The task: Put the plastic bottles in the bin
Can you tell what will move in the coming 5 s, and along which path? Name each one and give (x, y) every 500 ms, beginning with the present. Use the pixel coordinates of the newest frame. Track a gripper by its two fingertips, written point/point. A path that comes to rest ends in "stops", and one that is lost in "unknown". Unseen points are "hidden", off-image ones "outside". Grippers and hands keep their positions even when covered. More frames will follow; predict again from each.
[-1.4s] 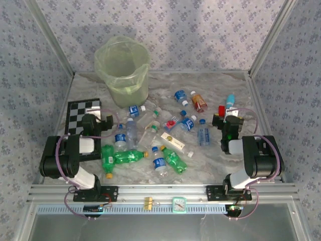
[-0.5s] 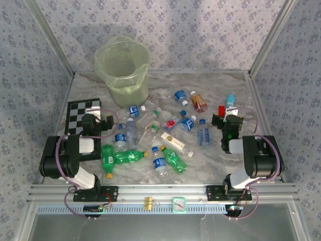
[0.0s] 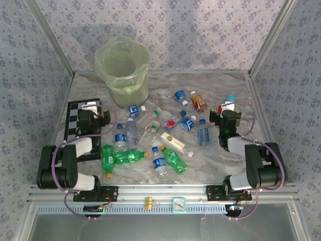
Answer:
clear bottle with blue cap: (204, 134) (204, 134) (204, 134) (204, 134) (193, 111) (182, 99) (174, 100) (171, 97) (154, 76) (125, 52) (116, 53)
robot's left gripper: (87, 114)/(105, 111) (84, 111)/(100, 103) (110, 121)/(124, 115) (123, 121)/(138, 117) (141, 108)/(155, 108) (164, 108)/(176, 115) (169, 109)/(179, 113) (169, 108)/(176, 111) (154, 91)/(161, 94) (116, 56)/(126, 57) (114, 67)/(123, 67)
robot's right gripper: (216, 110)/(234, 112) (203, 104)/(219, 105) (197, 131)/(211, 132) (199, 133)/(208, 134) (194, 108)/(202, 110) (176, 98)/(182, 100) (170, 100)/(176, 102) (166, 97)/(179, 102) (184, 92)/(198, 97) (189, 99)/(204, 105) (189, 103)/(206, 107)

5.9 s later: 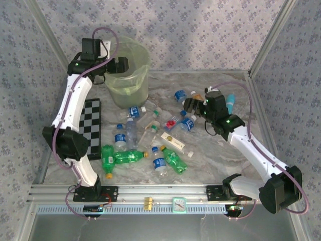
green bottle with yellow cap: (108, 160) (108, 160) (108, 160) (108, 160) (108, 160) (109, 160) (109, 154) (107, 141) (101, 106) (107, 77) (116, 51)
robot's left gripper: (107, 65)/(125, 64) (99, 78)/(118, 77) (94, 127)/(112, 121) (96, 149)/(112, 142) (98, 159)/(112, 152) (102, 160)/(113, 154) (103, 157)/(112, 153) (102, 143)/(112, 139) (92, 105)/(102, 101) (98, 61)/(107, 57) (109, 40)/(119, 38)
robot's right gripper: (188, 102)/(205, 106) (185, 103)/(202, 106) (171, 112)/(188, 111) (169, 109)/(187, 107) (170, 109)/(188, 108) (170, 109)/(188, 107) (171, 109)/(188, 108) (171, 109)/(188, 108) (171, 109)/(188, 108) (174, 109)/(192, 107) (177, 110)/(196, 108)

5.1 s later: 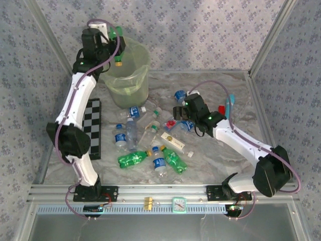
bottle with red and orange label: hidden hidden hidden hidden (199, 102) (199, 102) (200, 102) (200, 93) (190, 93) (173, 101) (168, 105)
robot's left gripper: (111, 42)/(121, 40) (117, 60)/(128, 58) (113, 57)/(131, 57) (111, 67)/(131, 66) (124, 107)/(140, 104) (130, 114)/(145, 111) (132, 115)/(147, 112) (134, 115)/(148, 112) (153, 109)/(165, 111) (162, 110)/(174, 115) (163, 110)/(173, 114)
robot's right gripper: (178, 110)/(196, 109) (180, 110)/(199, 109) (181, 113)/(199, 112) (191, 108)/(209, 108) (193, 97)/(210, 95) (192, 98)/(206, 96) (193, 101)/(204, 100) (195, 95)/(204, 96) (183, 88)/(191, 90) (166, 97)/(174, 99) (161, 101)/(168, 104)

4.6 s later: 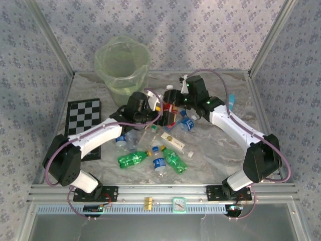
bottle with red and orange label: (170, 103) (168, 106) (168, 105) (164, 104) (142, 74) (124, 51) hidden hidden hidden hidden hidden
robot's left gripper: (163, 111)/(175, 116) (164, 110)/(172, 113) (164, 110)/(171, 113) (161, 109)/(168, 111) (147, 79)/(156, 82) (115, 53)/(125, 55) (113, 63)/(122, 63) (109, 65)/(126, 64) (109, 64)/(127, 63) (119, 90)/(134, 88) (116, 96)/(132, 95)
robot's right gripper: (165, 97)/(172, 99) (161, 100)/(168, 103) (161, 98)/(170, 103) (171, 94)/(180, 101) (177, 97)/(190, 104) (177, 101)/(191, 108) (178, 103)/(193, 109) (178, 104)/(194, 109) (176, 101)/(193, 102) (177, 99)/(193, 97) (174, 98)/(188, 95)

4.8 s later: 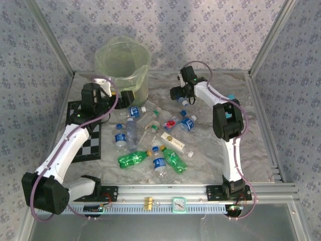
blue-label bottle with white cap: (180, 96) (180, 96) (184, 95) (177, 79) (160, 91) (153, 94) (148, 96) (142, 90) (123, 63) (115, 57) (117, 63)
robot's left gripper: (117, 94)/(132, 93) (117, 95)/(132, 94) (118, 95)/(133, 93) (133, 91)/(146, 89) (142, 89)/(155, 87) (141, 87)/(154, 84) (143, 85)/(151, 83) (136, 81)/(144, 79) (111, 50)/(120, 48) (105, 42)/(115, 40) (113, 63)/(122, 61)
robot's right gripper: (175, 96)/(190, 93) (175, 101)/(186, 99) (178, 99)/(186, 99) (173, 87)/(180, 86) (156, 99)/(163, 97) (146, 104)/(152, 101) (145, 105)/(151, 101) (143, 108)/(154, 100) (147, 106)/(160, 99) (160, 108)/(175, 104) (165, 107)/(181, 104)

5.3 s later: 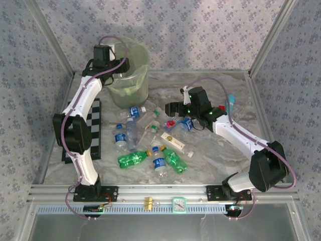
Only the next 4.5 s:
blue-label bottle with white cap: (186, 126) (186, 126) (186, 126) (186, 126) (186, 126) (186, 126) (185, 117) (178, 109) (174, 107) (174, 106)
robot's left gripper: (112, 65)/(125, 63) (107, 62)/(124, 59) (113, 83)/(129, 81) (136, 106)/(150, 106) (137, 107)/(151, 105) (137, 107)/(151, 105) (142, 109)/(155, 108) (162, 108)/(172, 109) (171, 114)/(181, 117) (175, 117)/(181, 118)
robot's right gripper: (167, 107)/(183, 105) (179, 108)/(195, 111) (184, 117)/(199, 125) (183, 117)/(195, 126) (182, 118)/(192, 127) (184, 119)/(191, 126) (183, 111)/(190, 117) (172, 100)/(179, 103) stops

